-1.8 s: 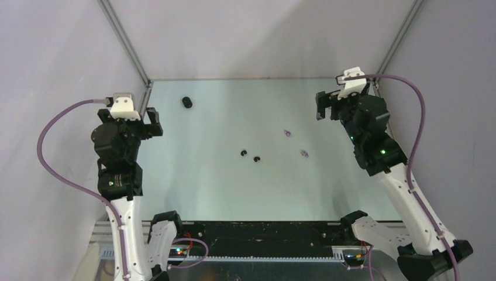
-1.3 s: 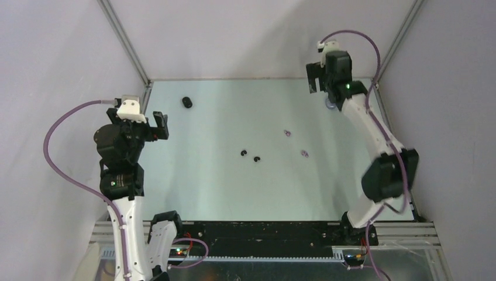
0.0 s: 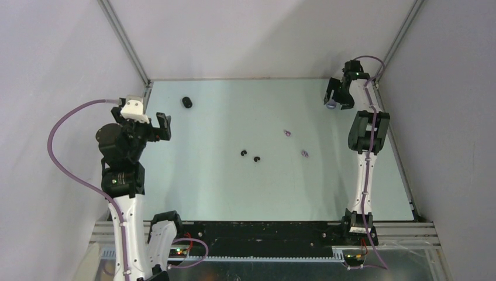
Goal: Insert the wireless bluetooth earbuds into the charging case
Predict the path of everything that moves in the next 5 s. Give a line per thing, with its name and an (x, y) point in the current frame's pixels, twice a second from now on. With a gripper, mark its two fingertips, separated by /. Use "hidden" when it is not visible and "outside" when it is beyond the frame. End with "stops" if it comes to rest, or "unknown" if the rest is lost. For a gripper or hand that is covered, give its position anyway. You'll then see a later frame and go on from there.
purple charging case: (331, 102) (331, 102) (323, 105) (296, 124) (275, 143) (269, 155) (266, 158) (265, 158) stops
robot's left gripper: (142, 112)/(169, 115) (143, 112)/(169, 115) (143, 113)/(170, 116) (145, 112)/(171, 116) (163, 106)/(185, 110) (167, 113)/(189, 117) (165, 113)/(188, 116) stops
robot's right gripper: (325, 104)/(341, 108) (325, 102)/(337, 106) (322, 104)/(331, 105) (286, 124)/(295, 121) (269, 150)/(276, 145) (265, 159)/(273, 153) (265, 162)/(277, 155) (268, 154)/(276, 151) (265, 157)/(272, 155) (264, 157)/(270, 155) (262, 158)/(268, 157)

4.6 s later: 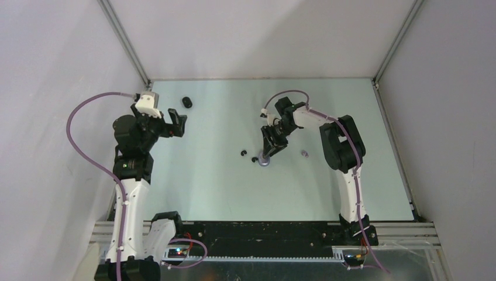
robot's left gripper: (162, 112)/(185, 115) (163, 111)/(186, 115) (162, 112)/(185, 115) (199, 113)/(218, 122) (232, 123)/(244, 138) (232, 127)/(243, 142) (232, 127)/(243, 143) (230, 127)/(241, 143) (230, 129)/(241, 145) (238, 136)/(246, 151) (247, 135)/(255, 148)

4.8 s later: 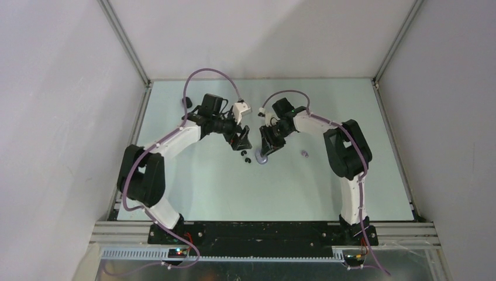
purple charging case: (261, 157) (262, 156) (262, 156) (262, 156) (262, 155) (262, 157) (262, 158) (263, 158) (264, 158) (266, 154) (272, 142)
robot's left gripper: (244, 133)/(252, 146) (248, 137)/(255, 149) (250, 145)/(257, 154) (255, 147)/(258, 155) (258, 153)/(259, 158) (257, 158)/(257, 160) (257, 159)/(256, 162) (258, 159)/(257, 162) (258, 160)/(257, 163) (259, 160)/(258, 162) (258, 156)/(261, 162)
robot's right gripper: (262, 155)/(266, 154) (264, 153)/(267, 152) (263, 154)/(266, 153) (263, 152)/(266, 151) (263, 152)/(266, 151) (263, 155)/(266, 154) (264, 156)/(266, 155) (264, 154)/(266, 153) (261, 157)/(265, 156) (260, 156)/(263, 155) (269, 140)/(271, 138)

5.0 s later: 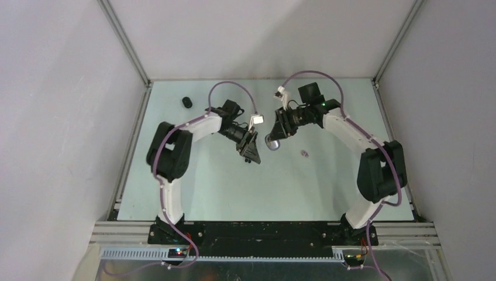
robot's left gripper: (258, 156)/(261, 161) (260, 121)/(262, 135) (271, 146)/(266, 161) (271, 152)/(270, 156) (272, 150)/(271, 155) stops
robot's right gripper: (269, 139)/(271, 137) (272, 128)/(274, 125) (262, 142)/(263, 137) (266, 143)/(267, 139) (266, 142)/(267, 138) (268, 142)/(271, 131) (270, 145)/(272, 135) (271, 145)/(271, 139) stops

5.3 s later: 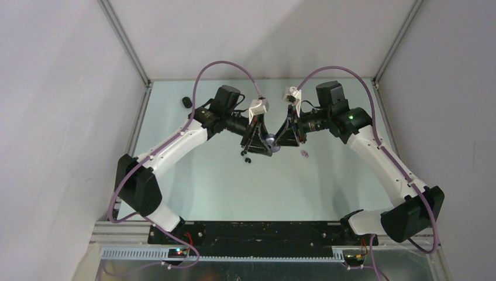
purple charging case: (272, 143) (271, 143) (270, 143) (269, 144) (269, 144) (270, 145) (270, 142) (248, 136) (232, 132) (230, 133) (229, 140)
robot's left gripper: (274, 147)/(272, 154) (274, 144)/(272, 156) (273, 148)/(272, 156) (272, 152)/(271, 157) (272, 152)/(271, 156) (271, 153)/(270, 158) (270, 153)/(269, 158) (246, 133)/(247, 138) (235, 132)/(238, 137) (239, 136)/(240, 142) (237, 144)/(238, 151)
robot's right gripper: (273, 143)/(274, 139) (273, 143)/(274, 139) (272, 143)/(273, 139) (270, 144)/(271, 140) (270, 145)/(271, 140) (273, 144)/(275, 135) (278, 140)/(283, 128) (297, 123)/(306, 112) (302, 135)/(314, 129) (312, 149)/(320, 144) (306, 145)/(312, 140)

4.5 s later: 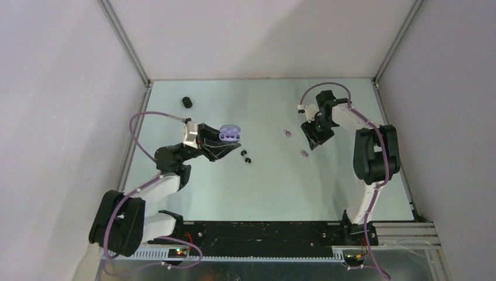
purple charging case: (229, 134) (229, 141) (232, 149) (235, 153) stops
robot's left gripper: (239, 136)/(240, 142) (238, 144)/(238, 151) (241, 152)/(241, 160) (243, 156)/(243, 164) stops
robot's right gripper: (312, 149)/(320, 144) (305, 146)/(311, 140) (309, 150)/(315, 146) (307, 150)/(312, 146) (304, 151)/(309, 147) (304, 151)/(309, 148) (303, 154)/(307, 150) (303, 157)/(305, 156) (304, 161)/(306, 159) (301, 165)/(305, 163) (297, 165)/(299, 162)

